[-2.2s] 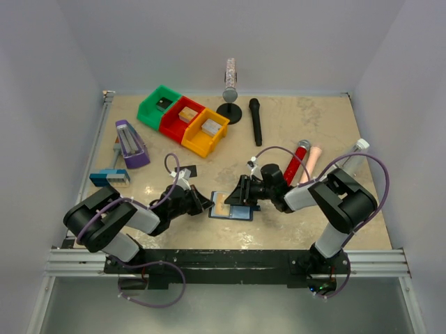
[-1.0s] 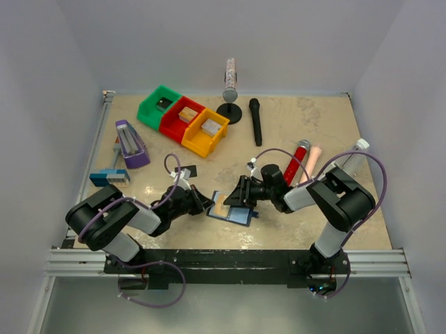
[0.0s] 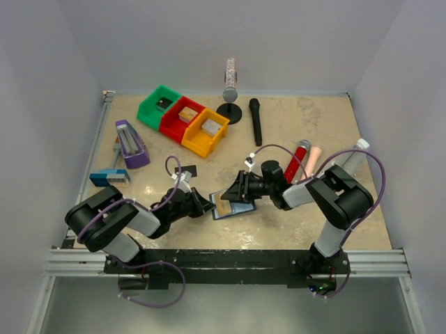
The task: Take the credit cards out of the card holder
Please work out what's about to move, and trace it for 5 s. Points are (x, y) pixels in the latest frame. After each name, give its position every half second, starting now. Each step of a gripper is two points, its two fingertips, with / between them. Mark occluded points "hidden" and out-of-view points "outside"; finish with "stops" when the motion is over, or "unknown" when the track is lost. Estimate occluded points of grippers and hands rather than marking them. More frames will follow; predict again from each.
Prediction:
gold credit card: (223, 205) (224, 205) (225, 206) (225, 206) (226, 207) (226, 207) (227, 207) (229, 207) (231, 207) stops
robot's right gripper: (221, 198)/(225, 200) (220, 200)/(224, 203) (219, 200)/(224, 203) (218, 201)/(224, 204) (218, 203)/(223, 205) (218, 204)/(223, 206) (220, 206)/(224, 208) (222, 205)/(226, 206) (225, 203)/(229, 205) (229, 203)/(232, 205) (230, 203)/(233, 204)

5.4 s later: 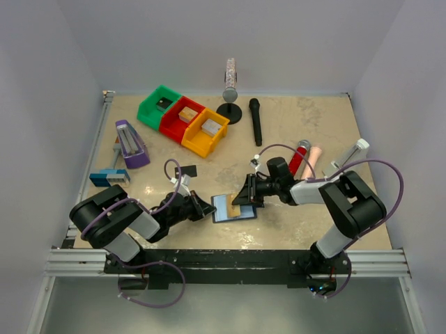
gold credit card: (233, 205) (235, 204) (238, 200) (238, 199) (235, 221) (237, 230) (234, 232) (232, 231) (227, 218) (225, 204) (225, 198)
robot's left gripper: (215, 207)/(215, 207) (215, 207)/(215, 207) (214, 208)/(214, 208) (212, 196)/(218, 195) (209, 192)/(216, 198) (222, 216)/(222, 223) (224, 220)/(224, 225) (225, 224)/(225, 225) (222, 214)/(222, 214) (216, 199)/(216, 199) (216, 197)/(216, 197)
robot's right gripper: (232, 203)/(234, 203) (234, 202)/(234, 202) (238, 199)/(238, 199) (245, 194)/(245, 194) (234, 220)/(234, 220) (236, 228)/(236, 228) (233, 230)/(233, 230) (232, 229)/(232, 229) (235, 224)/(238, 212) (238, 205)/(247, 201) (234, 197)/(240, 194)

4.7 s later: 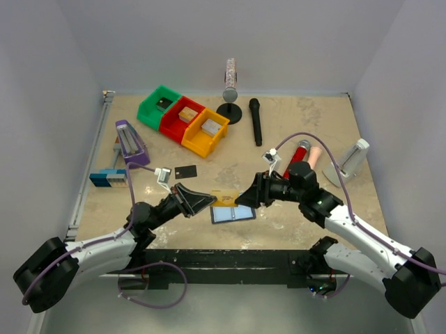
gold credit card: (225, 198) (224, 198) (224, 198) (228, 187) (224, 175) stops
robot's left gripper: (216, 197)/(216, 197) (216, 197)/(216, 197) (215, 195)/(216, 196) (192, 185)/(197, 186) (183, 194)/(194, 192) (181, 196)/(192, 194) (182, 197)/(192, 195) (182, 197)/(192, 195) (182, 199)/(193, 197) (179, 203)/(195, 197) (190, 208)/(207, 204)
robot's right gripper: (235, 201)/(243, 197) (233, 196)/(235, 194) (233, 196)/(233, 196) (238, 181)/(238, 181) (229, 171)/(229, 171) (224, 170)/(224, 170) (226, 170)/(227, 170) (226, 170)/(230, 171) (229, 168)/(234, 170) (247, 181)/(255, 181) (258, 200)/(266, 200)

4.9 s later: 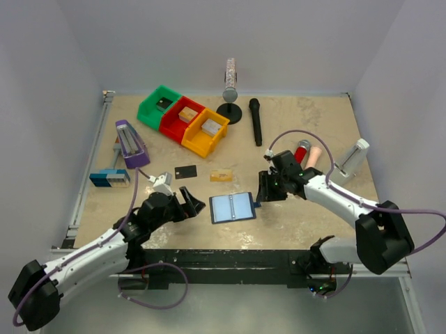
robot's left gripper: (187, 208)/(204, 204) (195, 207)/(210, 204) (199, 207)/(214, 205) (204, 208)/(218, 206) (206, 209)/(219, 208) (206, 209)/(219, 207) (209, 210)/(222, 210) (217, 211)/(229, 212) (227, 208)/(239, 211) (213, 199)/(227, 202) (203, 209)/(219, 210)
robot's right gripper: (257, 200)/(266, 199) (258, 204)/(262, 204) (256, 212)/(256, 212) (254, 212)/(254, 212) stops

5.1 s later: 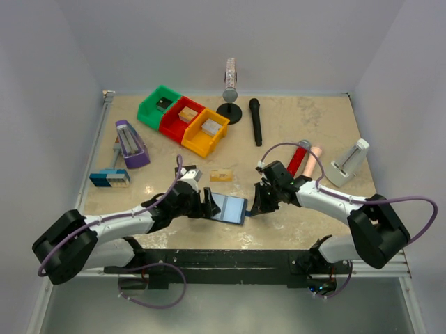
robot's left gripper: (203, 208)/(219, 210) (207, 209)/(222, 210) (214, 208)/(228, 211) (225, 207)/(237, 212) (230, 205)/(243, 209) (218, 200)/(235, 205) stops
robot's right gripper: (252, 213)/(252, 213) (252, 214)/(252, 214) (252, 214)/(252, 214) (252, 214)/(252, 214) (252, 213)/(252, 213) (250, 212)/(251, 212) (248, 208)/(248, 208) stops

